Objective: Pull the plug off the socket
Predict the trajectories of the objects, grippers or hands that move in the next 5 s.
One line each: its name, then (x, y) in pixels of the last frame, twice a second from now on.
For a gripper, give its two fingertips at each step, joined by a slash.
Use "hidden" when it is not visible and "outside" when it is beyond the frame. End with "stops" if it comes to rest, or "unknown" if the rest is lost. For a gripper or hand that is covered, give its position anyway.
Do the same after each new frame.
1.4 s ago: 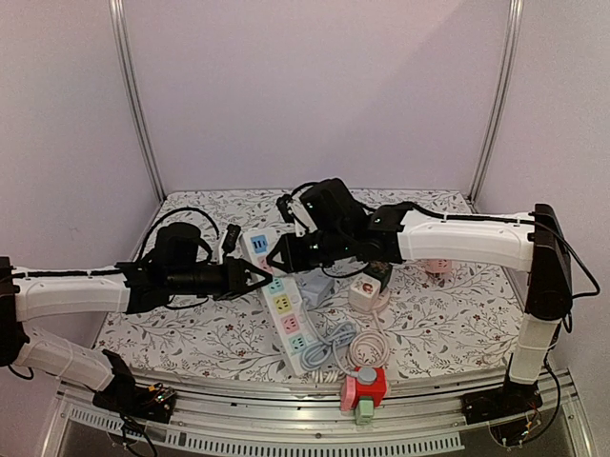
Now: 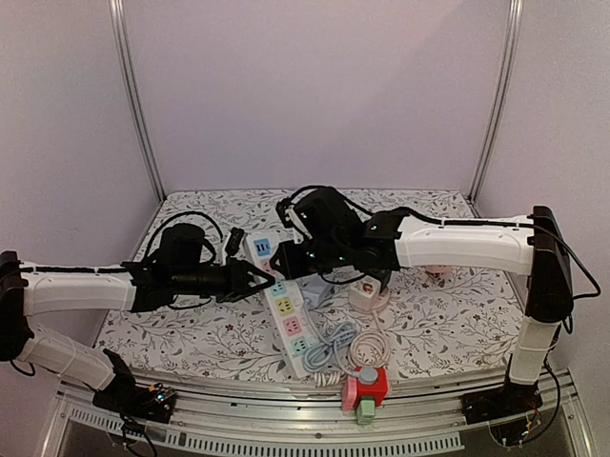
white power strip with coloured sockets: (283, 304) (281, 302) (280, 302) (277, 302) (267, 298) (253, 290) (245, 291) (244, 290) (245, 287) (247, 271) (250, 250)
small white charger plug: (283, 273) (280, 271) (279, 270) (282, 268) (296, 262) (370, 267) (422, 284) (427, 296) (425, 304) stops
blue-grey power strip: (318, 288) (318, 288) (317, 288) (316, 288) (312, 288) (306, 288) (303, 288) (303, 287) (302, 286) (304, 275) (310, 256)
red cube socket with plugs: (367, 389) (367, 389) (367, 389) (366, 389) (357, 389) (339, 389) (331, 389) (328, 389) (324, 388) (305, 373) (282, 340)
robot's left gripper: (266, 283)/(272, 279) (266, 283)/(272, 279) (262, 283)/(268, 279) (259, 284)/(265, 280) (251, 282)/(256, 277) (233, 268)/(239, 263) (226, 273)/(232, 267) (224, 274)/(230, 268) (225, 272)/(231, 266) (228, 252)/(234, 246) (233, 228)/(238, 222)
robot's right gripper: (274, 264)/(279, 263) (274, 261)/(278, 261) (269, 262)/(274, 261) (273, 261)/(277, 261) (284, 259)/(288, 258) (368, 262)/(373, 262) (427, 284)/(431, 285) (428, 291)/(432, 293) (425, 292)/(439, 298) (426, 283)/(451, 293) (405, 251)/(432, 256)

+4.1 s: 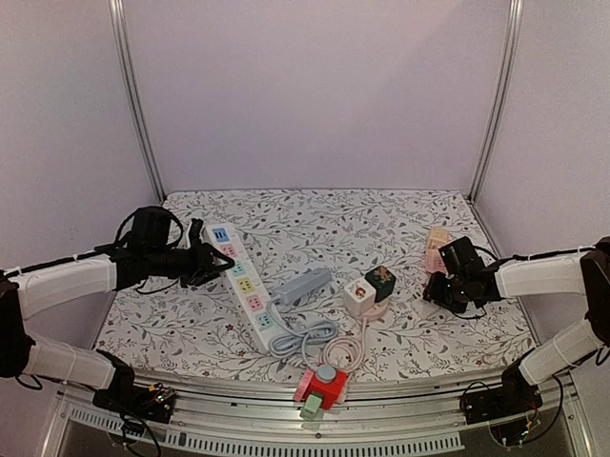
white power strip with coloured sockets: (245, 287) (248, 267) (251, 246) (252, 252) (252, 255) (252, 255) (252, 255) hidden (252, 255) stops
blue-grey power strip: (302, 286) (305, 272) (311, 252) stops
red cube socket with plugs: (323, 387) (300, 369) (278, 332) (274, 327) (272, 326) (263, 323) (256, 321) stops
round pink socket: (370, 308) (369, 309) (367, 307) (367, 307) (364, 309) (356, 325) (350, 337) stops
white cube plug with picture: (359, 296) (358, 297) (356, 290) (356, 289) (352, 293) (343, 307) (337, 318) stops
dark green cube plug: (379, 283) (381, 286) (382, 287) (382, 287) (378, 289) (370, 306) (365, 320) stops
robot's left gripper: (226, 269)/(232, 263) (231, 249)/(237, 243) (236, 228)/(240, 221) (226, 236)/(237, 223) (209, 230)/(226, 215) (211, 218)/(232, 205) (230, 266)/(255, 257) (269, 289)/(297, 282) (296, 302)/(319, 296) (306, 312)/(327, 307) (314, 316)/(333, 312)
robot's right gripper: (425, 292)/(442, 299) (425, 277)/(451, 286) (396, 249)/(423, 254) (370, 254)/(397, 258) (365, 263)/(389, 266) (345, 293)/(367, 291) (361, 299)/(392, 300) (370, 295)/(406, 297) (358, 303)/(394, 304) (353, 310)/(388, 312) (353, 313)/(385, 315)

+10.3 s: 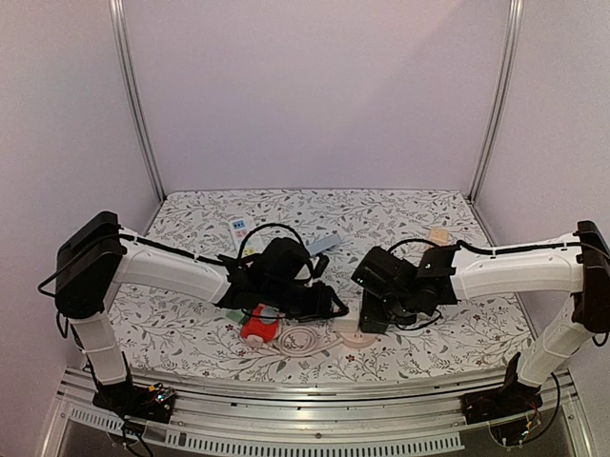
round pink socket: (357, 334) (359, 334) (361, 334) (364, 336) (365, 337) (369, 341) (368, 342) (357, 339) (350, 335) stops
dark green cube plug: (375, 317) (374, 316) (376, 317) (378, 319) (380, 320) (383, 322) (384, 323) (374, 319) (365, 313) stops
robot's left gripper: (331, 314)/(345, 312) (332, 311)/(345, 310) (335, 311)/(348, 309) (337, 312)/(350, 310) (339, 311)/(351, 310) (342, 312)/(355, 311) (340, 311)/(355, 310) (318, 301)/(350, 305) (304, 307)/(329, 326) (325, 306)/(343, 338) (331, 308)/(343, 329)
robot's right gripper: (363, 312)/(387, 314) (362, 312)/(387, 312) (366, 312)/(390, 314) (368, 314)/(392, 315) (370, 315)/(394, 316) (374, 316)/(398, 317) (374, 317)/(399, 317) (362, 313)/(386, 315) (355, 309)/(377, 305) stops

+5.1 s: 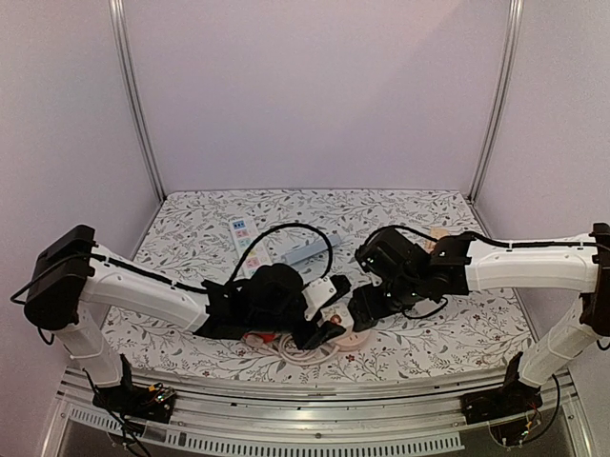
round pink socket: (351, 336) (352, 336) (356, 340) (357, 340) (361, 345) (363, 347) (363, 349) (363, 352) (360, 354) (359, 352) (358, 349)
white cube plug with picture: (338, 322) (339, 322) (342, 326) (343, 327) (347, 330) (348, 331) (350, 333) (349, 336) (347, 338) stops
dark green cube plug: (363, 313) (364, 313) (368, 317) (371, 317) (374, 321) (376, 323) (378, 325) (378, 328) (381, 319) (398, 309) (438, 286)
robot's left gripper: (331, 309)/(343, 330) (332, 310)/(343, 331) (336, 315)/(347, 336) (337, 315)/(348, 336) (341, 319)/(352, 340) (343, 322)/(353, 342) (344, 323)/(354, 344) (343, 327)/(353, 347) (340, 331)/(350, 351) (339, 331)/(348, 351) (331, 318)/(348, 342)
robot's right gripper: (352, 312)/(374, 305) (355, 310)/(376, 304) (357, 317)/(379, 308) (360, 314)/(383, 306) (363, 320)/(386, 312) (364, 322)/(387, 314) (368, 323)/(390, 317) (364, 328)/(387, 318) (372, 314)/(394, 309) (387, 308)/(410, 303) (429, 277)/(452, 279)

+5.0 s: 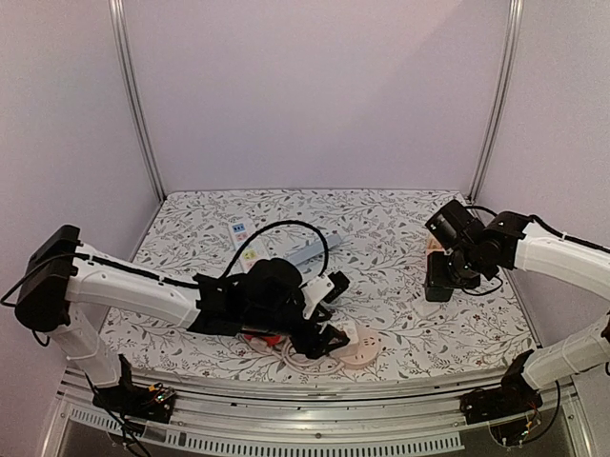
dark green cube plug: (438, 286) (428, 273) (420, 277) (418, 273) (413, 255) (413, 255) (413, 255) hidden hidden hidden (413, 255)
robot's left gripper: (331, 318)/(348, 342) (315, 291)/(340, 310) (273, 282)/(302, 290) (266, 283)/(296, 290) (261, 279)/(291, 285) (264, 279)/(294, 281) (263, 287)/(293, 287) (262, 290)/(292, 290) (261, 290)/(291, 289) (260, 291)/(290, 290) (262, 288)/(290, 281)
robot's right gripper: (429, 277)/(452, 279) (418, 265)/(439, 266) (411, 268)/(432, 268) (407, 266)/(432, 266) (404, 256)/(438, 257) (413, 247)/(449, 250) (373, 299)/(412, 298) (335, 322)/(376, 315) (333, 336)/(365, 329) (330, 334)/(356, 329) (323, 320)/(348, 314)

